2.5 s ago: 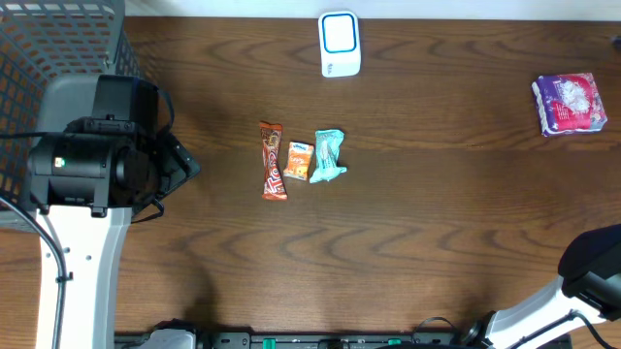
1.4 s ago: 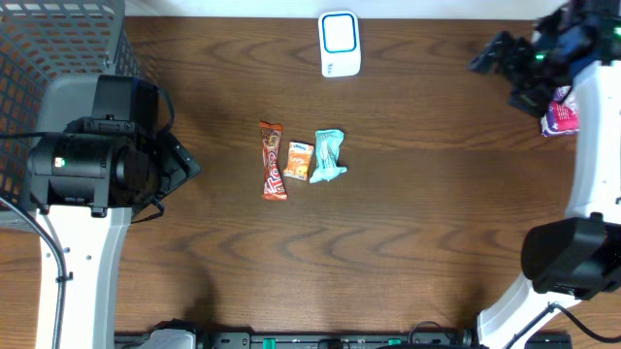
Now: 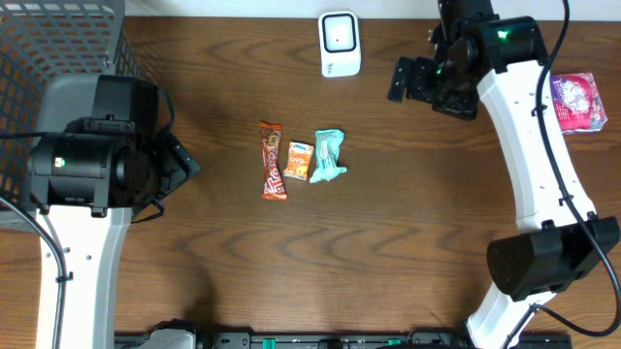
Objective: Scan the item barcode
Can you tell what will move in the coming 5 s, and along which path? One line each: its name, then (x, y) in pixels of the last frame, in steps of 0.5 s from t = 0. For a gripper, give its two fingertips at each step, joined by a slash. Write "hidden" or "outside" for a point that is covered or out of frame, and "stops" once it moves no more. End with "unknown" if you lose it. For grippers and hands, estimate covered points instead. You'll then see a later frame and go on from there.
robot's right gripper: (389, 95)/(438, 109) (366, 104)/(415, 113) (360, 104)/(409, 112) (354, 115)/(402, 122) (336, 133)/(381, 138) (310, 145)/(352, 147) (306, 153)/(348, 151) (297, 156)/(340, 152) (302, 151)/(338, 148) (311, 155)/(340, 153) (322, 158)/(346, 156)

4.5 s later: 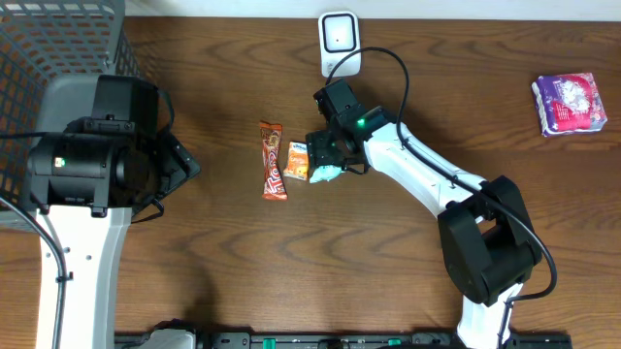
teal snack packet: (328, 156) (332, 161) (337, 165) (345, 170) (354, 174) (354, 174) (354, 174) (352, 170) (350, 166) (345, 85) (339, 41)
robot's right gripper: (311, 155)/(340, 153) (322, 158)/(346, 156) (333, 175)/(340, 174) (355, 180)/(355, 180) (350, 174)/(370, 174) (342, 158)/(381, 161) (346, 151)/(380, 153) (354, 173)/(367, 174) (348, 157)/(348, 157) (344, 75)/(344, 75) (342, 45)/(342, 45)

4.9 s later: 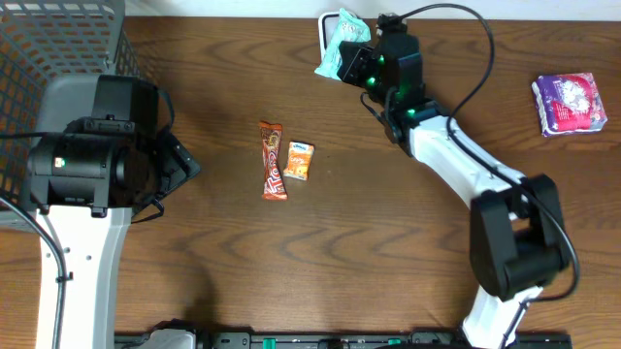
teal snack packet: (342, 45) (330, 29) (355, 29) (467, 71) (568, 127) (587, 159) (592, 164) stops
robot's right gripper: (344, 46)/(344, 46) (333, 26)/(333, 26) (358, 27)/(358, 27) (499, 56)/(499, 56) (605, 125)/(605, 125) (585, 124)/(616, 157) (574, 56)/(598, 91) (424, 86)/(458, 104) (349, 116)/(389, 117) (314, 130)/(354, 121) (309, 126)/(350, 120)

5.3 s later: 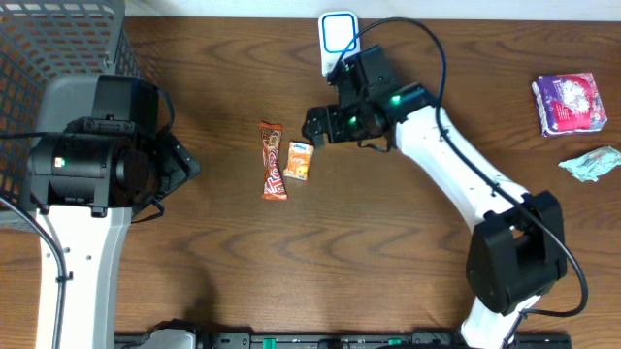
small orange packet: (299, 161) (299, 161) (299, 161) (299, 161) hidden hidden hidden hidden (331, 169) (325, 164) (319, 158)
robot's right gripper: (302, 133)/(343, 128) (296, 134)/(337, 129) (299, 129)/(330, 133) (291, 150)/(307, 150) (291, 157)/(309, 156) (305, 168)/(321, 166) (335, 176)/(352, 173) (316, 157)/(337, 153) (321, 170)/(336, 166) (331, 169)/(331, 169) (319, 156)/(319, 156)

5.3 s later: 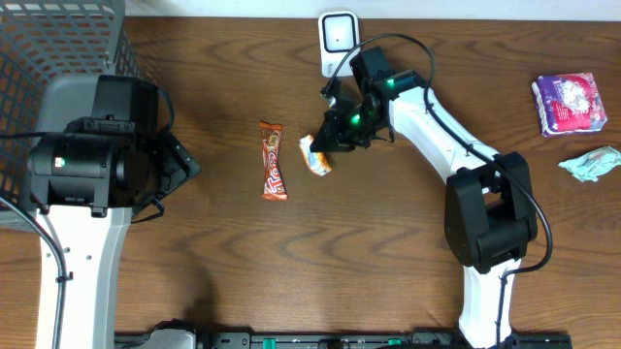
small orange packet: (315, 155) (326, 164) (335, 171) (335, 171) (335, 171) (335, 171) (335, 171) (335, 171) (325, 172) (315, 169) (308, 163)
robot's right gripper: (312, 150)/(312, 150) (316, 164)/(316, 164) (355, 167)/(362, 173) (344, 159)/(365, 172) (324, 169)/(355, 174) (315, 176)/(349, 176) (330, 173)/(350, 174) (334, 169)/(347, 169) (335, 173)/(335, 173) (318, 168)/(318, 168) (314, 163)/(314, 163)

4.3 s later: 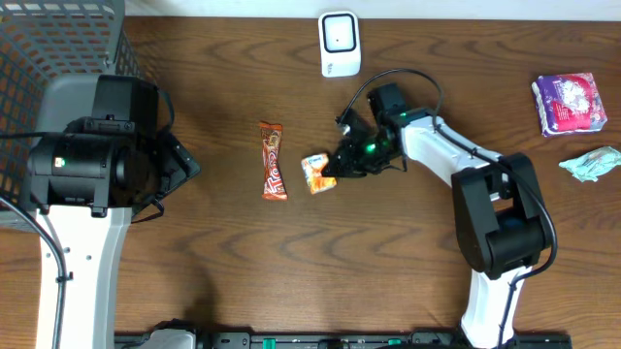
small orange packet: (318, 173) (309, 164) (308, 163) hidden hidden hidden hidden hidden hidden hidden hidden
robot's right gripper: (324, 173)/(324, 173) (315, 164)/(315, 164) (315, 163)/(315, 163) (310, 175)/(310, 175) (334, 121)/(334, 121) (357, 42)/(357, 42) (351, 23)/(351, 23) (349, 30)/(349, 30) (357, 35)/(357, 35) (462, 46)/(462, 46) (579, 105)/(579, 105)

